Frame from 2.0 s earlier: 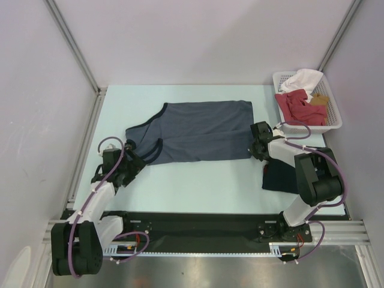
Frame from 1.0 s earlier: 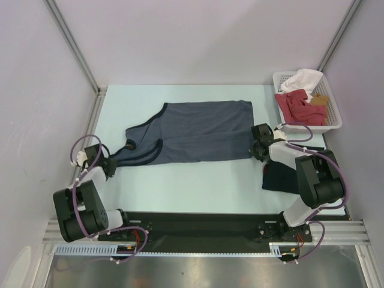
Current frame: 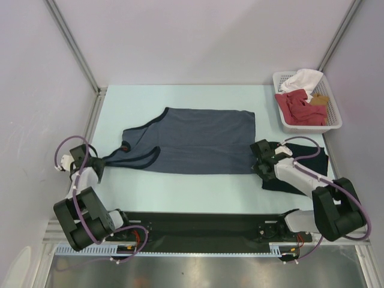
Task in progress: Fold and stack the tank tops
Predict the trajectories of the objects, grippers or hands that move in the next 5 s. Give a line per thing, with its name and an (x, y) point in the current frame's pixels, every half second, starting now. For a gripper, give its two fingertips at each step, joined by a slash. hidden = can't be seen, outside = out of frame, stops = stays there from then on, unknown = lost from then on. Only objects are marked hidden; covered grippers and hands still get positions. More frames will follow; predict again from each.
robot's left gripper: (99, 176)/(102, 165) (91, 174)/(97, 154) (103, 175)/(109, 156) (104, 161)/(110, 143) (125, 118)/(137, 105) (158, 112)/(168, 105) (164, 111)/(173, 105) (166, 110)/(173, 105) (161, 111)/(169, 105) (164, 104)/(169, 101) (168, 108)/(169, 108)
robot's right gripper: (257, 170)/(262, 174) (259, 151)/(266, 156) (247, 162)/(253, 167) (249, 168)/(254, 172) (258, 136)/(263, 139) (252, 114)/(258, 117) (247, 117)/(252, 119) (251, 117)/(251, 117) (250, 115)/(250, 115) stops

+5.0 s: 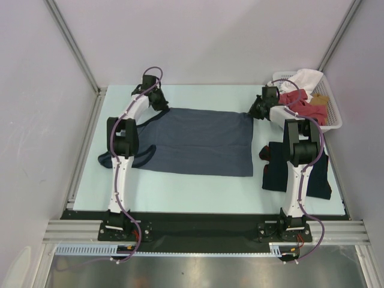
blue-grey tank top: (191, 143) (191, 142) (191, 142) (191, 143) (188, 148) (187, 150) stops
robot's left gripper: (169, 108)/(169, 108) (166, 106)/(166, 106) (164, 103)/(164, 103) (163, 109)/(163, 109) (160, 125)/(160, 125) (155, 129)/(155, 129) (153, 134)/(153, 134) (149, 135)/(149, 135) (148, 151)/(151, 149) (135, 141)/(147, 133) (140, 141)/(151, 133)
robot's right gripper: (249, 114)/(249, 114) (251, 113)/(251, 113) (252, 111)/(252, 111) (252, 117)/(252, 117) (256, 130)/(256, 130) (259, 136)/(259, 136) (258, 139)/(258, 139) (255, 138)/(255, 138) (253, 151)/(257, 153) (256, 140)/(259, 141) (249, 147)/(249, 147)

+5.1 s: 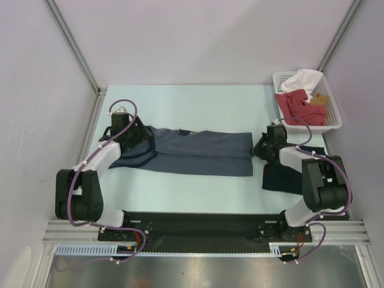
blue-grey tank top: (186, 152) (186, 152) (186, 152) (186, 153) (180, 160) (188, 161) (188, 160) (188, 160) (191, 157) (195, 153) (197, 149)
robot's left gripper: (139, 141)/(150, 134) (133, 163)/(145, 153) (129, 184)/(141, 168) (125, 158)/(132, 142) (157, 118)/(165, 107) (160, 113)/(173, 103) (150, 139)/(164, 130) (154, 146)/(165, 139) (160, 137)/(169, 132) (171, 125)/(178, 122) (183, 117)/(183, 117)
robot's right gripper: (251, 151)/(251, 151) (247, 137)/(260, 143) (243, 137)/(254, 140) (239, 148)/(247, 151) (207, 200)/(218, 200) (215, 170)/(231, 173) (208, 134)/(219, 139) (203, 126)/(208, 128) (214, 121)/(214, 121) (221, 119)/(221, 119) (220, 117)/(220, 117)

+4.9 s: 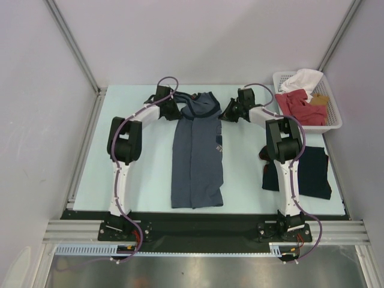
blue-grey tank top: (197, 151) (200, 143) (200, 143) (200, 143) (200, 143) (200, 143) (200, 145) (199, 145) (199, 136) (199, 128) (198, 124)
robot's left gripper: (182, 118)/(183, 118) (180, 111)/(182, 111) (159, 130)/(176, 124) (155, 185)/(172, 182) (164, 189)/(177, 186) (172, 191)/(183, 189) (178, 197)/(178, 197) (176, 195)/(176, 195) (178, 175)/(178, 175) (175, 152)/(175, 152) (178, 127)/(178, 127)
robot's right gripper: (220, 118)/(220, 118) (222, 108)/(224, 109) (221, 126)/(231, 131) (223, 178)/(232, 179) (221, 194)/(223, 194) (227, 194)/(227, 194) (227, 196)/(227, 196) (221, 188)/(221, 188) (222, 169)/(222, 169) (221, 145)/(221, 145) (220, 126)/(220, 126)

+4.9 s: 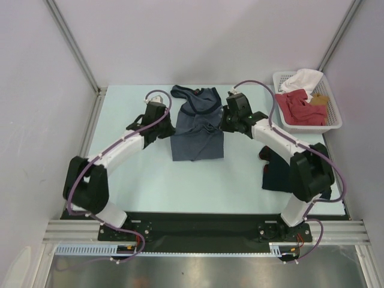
robot's left gripper: (175, 131)/(175, 131) (178, 124)/(178, 124) (177, 121)/(180, 120) (164, 124)/(179, 117) (168, 158)/(184, 155) (167, 157)/(179, 155) (171, 157)/(178, 156) (174, 156)/(174, 156) (169, 155)/(169, 155) (167, 163)/(167, 163) (171, 166)/(171, 166)
robot's right gripper: (219, 127)/(219, 127) (221, 121)/(221, 121) (218, 114)/(222, 115) (223, 128)/(234, 131) (220, 154)/(228, 155) (222, 155)/(222, 155) (223, 156)/(223, 156) (227, 156)/(227, 156) (230, 154)/(234, 154) (211, 158)/(220, 157) (221, 166)/(221, 166)

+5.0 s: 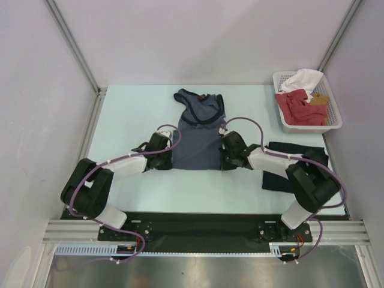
blue-grey tank top: (199, 132) (209, 148) (209, 151) (209, 152) (209, 152) (209, 148) (209, 145) stops
robot's left gripper: (172, 167)/(172, 167) (182, 190)/(182, 190) (172, 193)/(181, 193) (177, 187)/(188, 188) (183, 186)/(189, 187) (188, 192)/(191, 192) (189, 193)/(191, 193) (181, 195)/(186, 195) (170, 193)/(182, 194) (170, 186)/(182, 186) (173, 157)/(187, 156)
robot's right gripper: (222, 168)/(222, 168) (232, 188)/(232, 188) (231, 174)/(243, 174) (207, 132)/(216, 133) (193, 120)/(203, 120) (195, 119)/(198, 120) (192, 106)/(201, 109) (189, 104)/(200, 105) (221, 138)/(233, 139) (236, 184)/(246, 186) (233, 155)/(243, 158)

